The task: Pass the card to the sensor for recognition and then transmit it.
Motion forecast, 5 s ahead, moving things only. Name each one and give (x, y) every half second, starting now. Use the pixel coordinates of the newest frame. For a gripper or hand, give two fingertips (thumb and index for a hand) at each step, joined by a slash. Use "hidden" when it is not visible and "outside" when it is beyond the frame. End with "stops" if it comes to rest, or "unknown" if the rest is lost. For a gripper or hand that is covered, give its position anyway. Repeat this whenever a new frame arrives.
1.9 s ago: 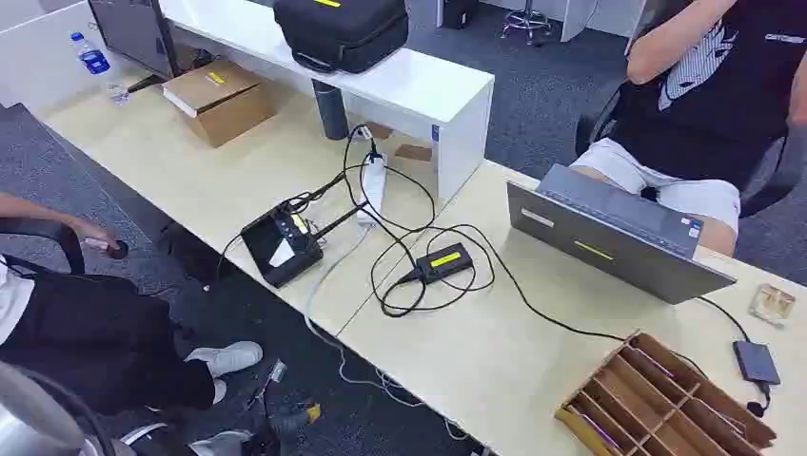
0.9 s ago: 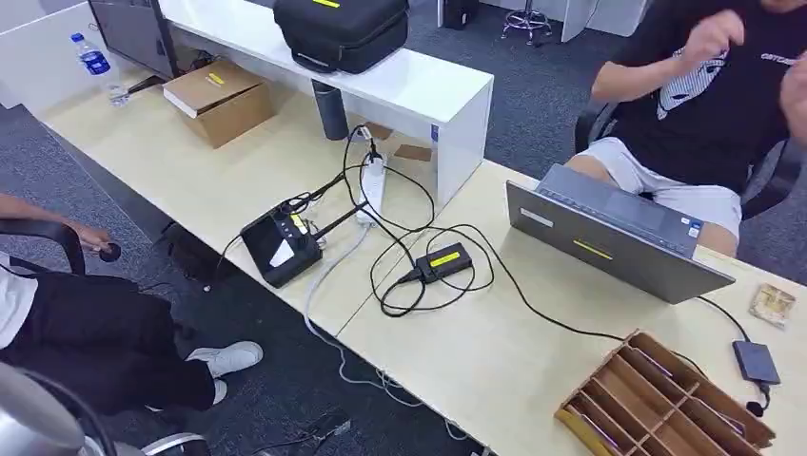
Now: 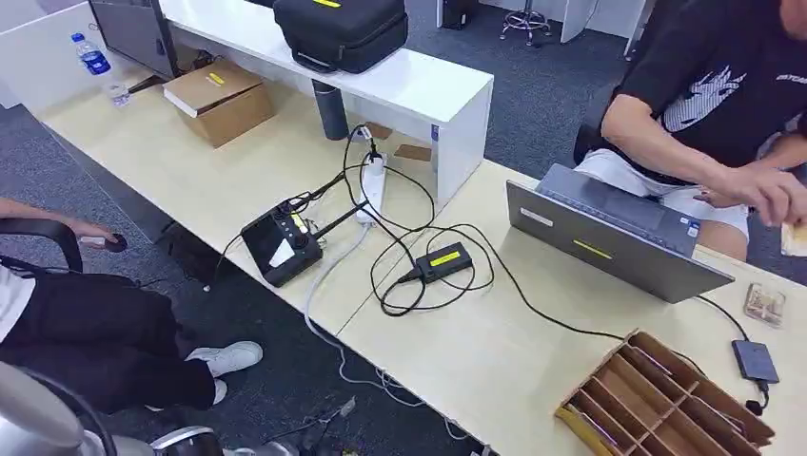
left hand of person in black shirt: (781, 220)/(797, 222) outside outside (712, 157)/(728, 163) (672, 164)/(676, 170) (604, 174)/(590, 182) (566, 181)/(545, 189) (550, 184)/(531, 193) (546, 185)/(528, 194) (551, 185)/(534, 194) (701, 152)/(707, 165)
right hand of person in black shirt: (701, 186)/(692, 198) (696, 188)/(686, 200) (697, 186)/(686, 200) (697, 184)/(686, 199) (691, 183)/(681, 201) (681, 185)/(672, 203) (676, 187)/(668, 206) (673, 189)/(670, 208) (673, 190)/(671, 208) (683, 190)/(679, 211) (686, 200)/(686, 218)

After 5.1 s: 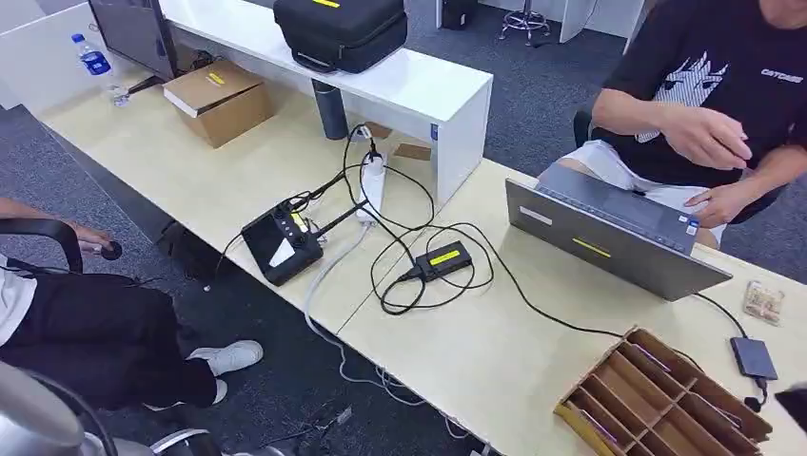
robot gripper: outside outside outside (752, 306)/(758, 314) outside outside (695, 446)/(707, 448) outside outside outside (696, 438)/(723, 445)
left hand of person in black shirt: (738, 144)/(750, 157) (794, 183)/(805, 189) (751, 239)/(771, 243) (738, 291)/(761, 307) (730, 295)/(755, 318) (729, 294)/(756, 319) (728, 294)/(756, 320) (727, 293)/(756, 320) (726, 292)/(755, 320) (728, 291)/(758, 316) (732, 286)/(762, 308)

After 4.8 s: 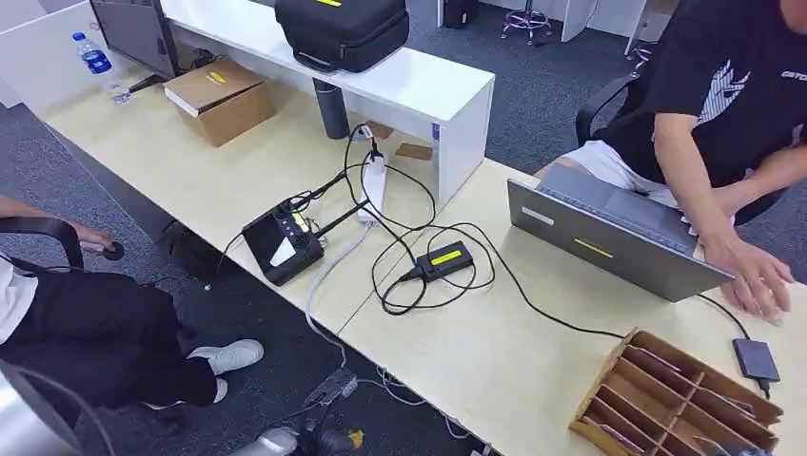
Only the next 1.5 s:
left hand of person in black shirt: (729, 290)/(759, 314) (737, 280)/(765, 301) (745, 270)/(772, 288) (753, 260)/(778, 275)

